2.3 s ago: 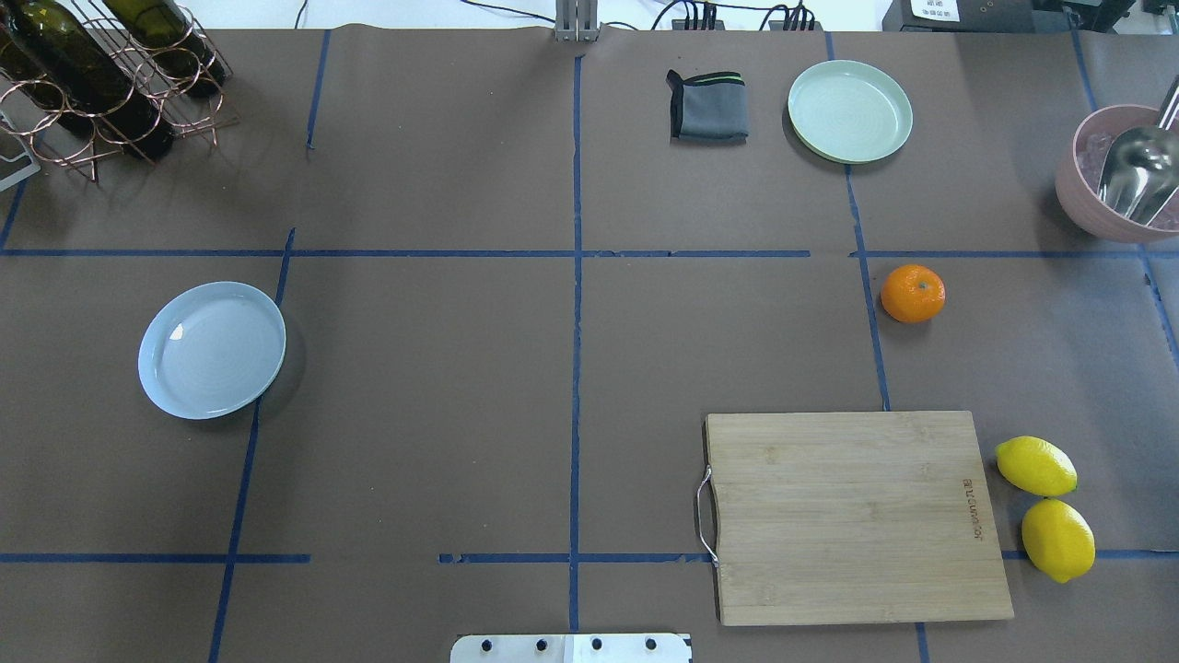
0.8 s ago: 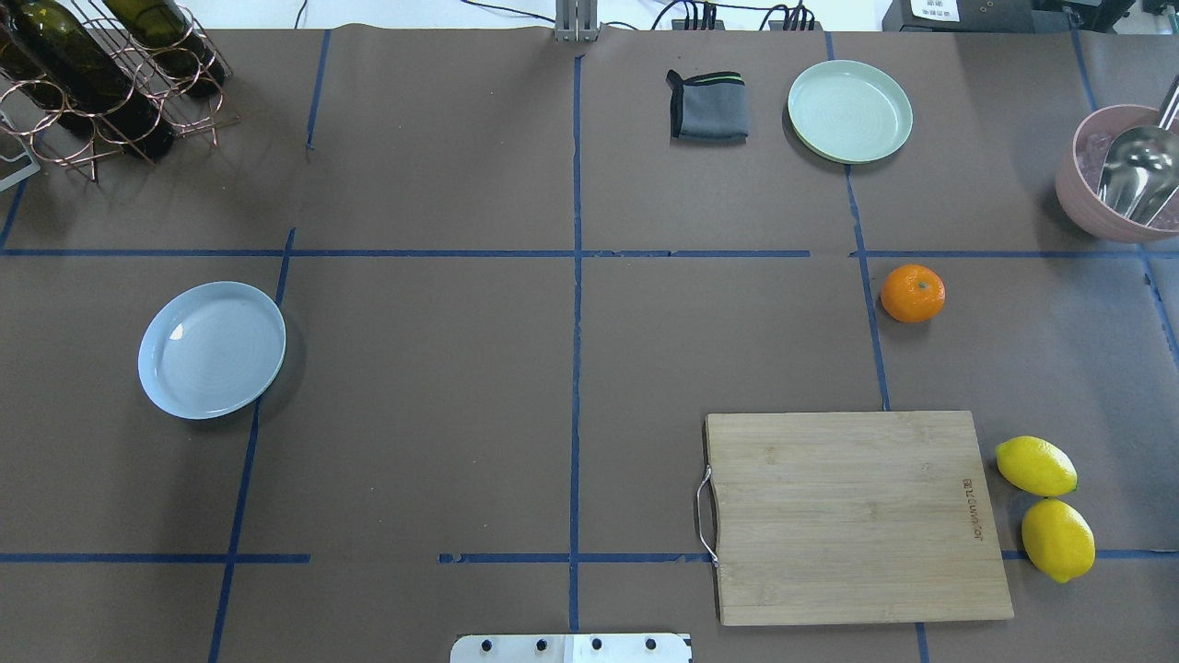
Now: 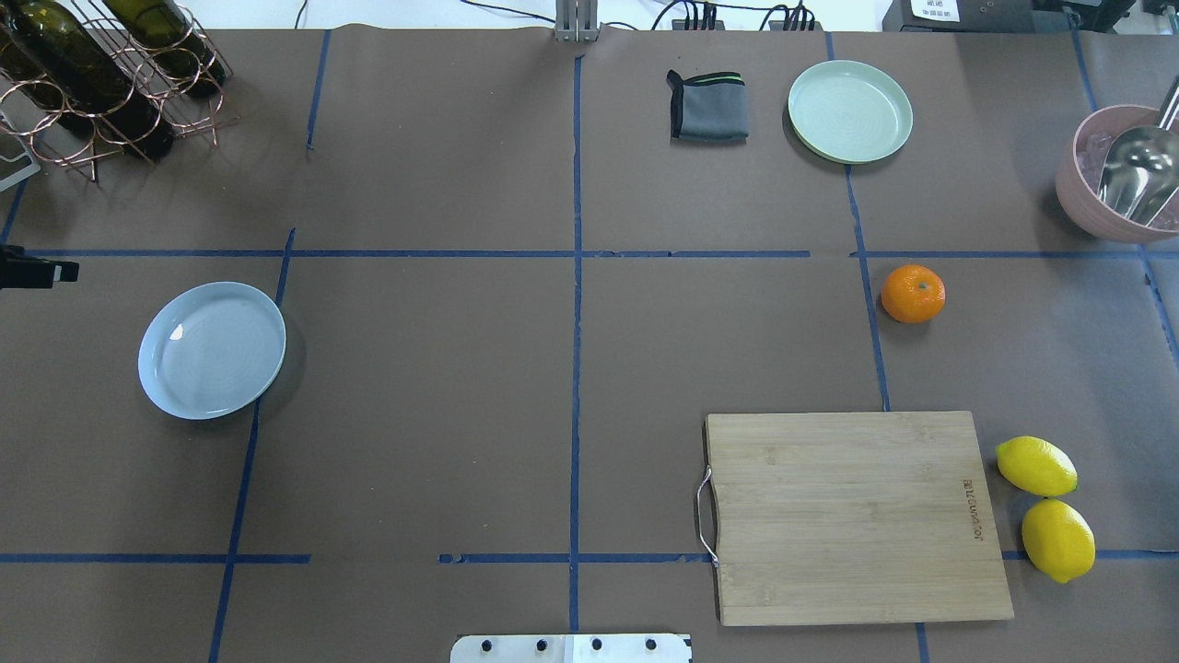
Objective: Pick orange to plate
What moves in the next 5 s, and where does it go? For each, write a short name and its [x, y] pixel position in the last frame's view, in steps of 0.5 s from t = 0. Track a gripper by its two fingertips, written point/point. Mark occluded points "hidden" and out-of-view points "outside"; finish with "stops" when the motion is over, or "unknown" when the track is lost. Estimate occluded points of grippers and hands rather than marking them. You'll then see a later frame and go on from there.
light blue plate: [212, 350] [212, 350] [212, 350] [212, 350] [222, 343] [254, 328] [334, 315] [450, 306] [564, 298] stops
robot's left gripper: [28, 257]/[82, 275] [110, 304]/[155, 306] [128, 314]/[173, 316] [142, 326]/[181, 329] [159, 328]/[179, 330] [201, 310]/[202, 310] [345, 253]/[347, 253] [476, 275]/[478, 275] [503, 287]/[505, 287] [504, 291]/[508, 292] [466, 278]/[517, 286]

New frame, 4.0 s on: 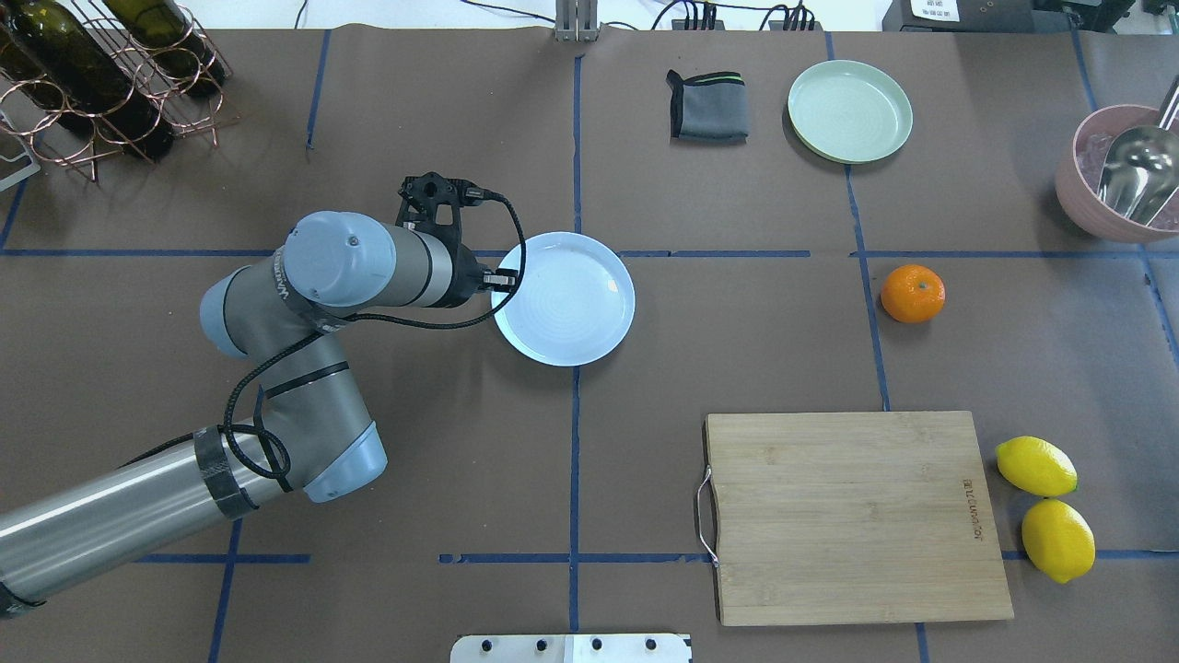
robot's left gripper: [503, 287]/[505, 287] [504, 291]/[507, 292] [467, 279]/[518, 286] [316, 201]/[377, 226] [65, 211]/[126, 220] outside outside outside stops
robot's right gripper: outside outside outside outside [1050, 184]/[1110, 157] [931, 175]/[992, 148] [896, 196]/[958, 169] [887, 254]/[949, 231] [880, 282]/[940, 260] [888, 286]/[947, 265] [887, 292]/[946, 271]

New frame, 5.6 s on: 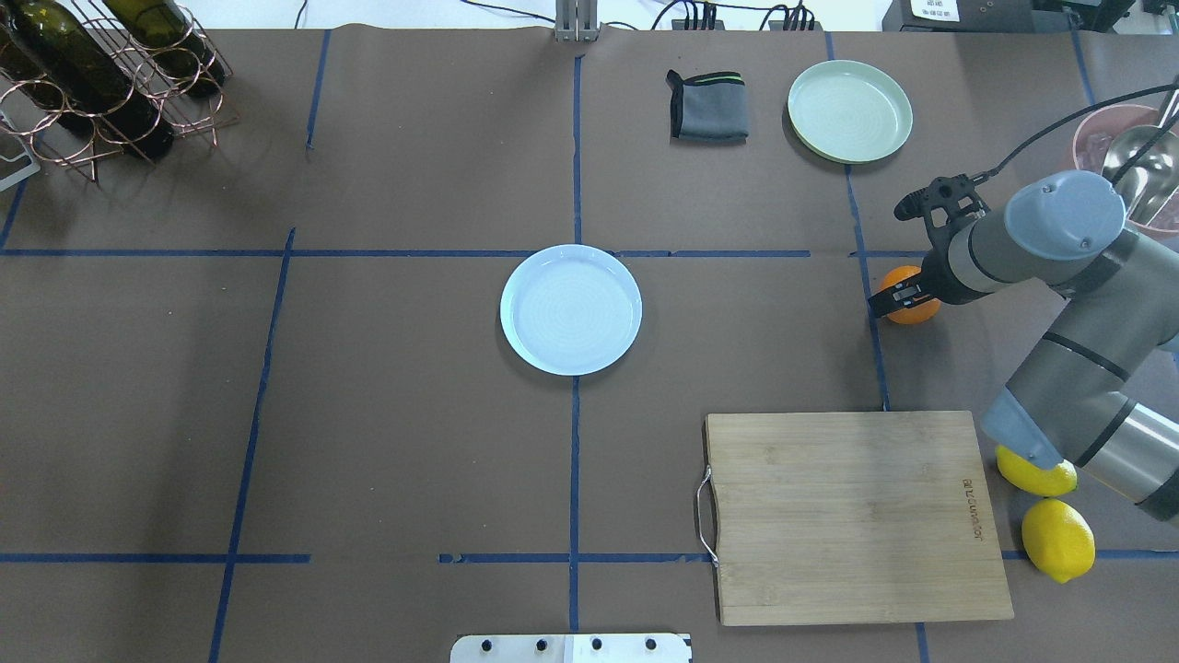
orange: [908, 295] [868, 281] [773, 270] [645, 288] [575, 298] stops
robot's right gripper: [878, 308]/[933, 286] [865, 301]/[914, 283] [739, 278]/[793, 270] [606, 293]/[663, 292] [546, 300]/[600, 300] [550, 301]/[605, 301] [539, 291]/[604, 291] [581, 217]/[650, 213] [779, 147]/[846, 130] [1018, 137]/[1080, 107] outside

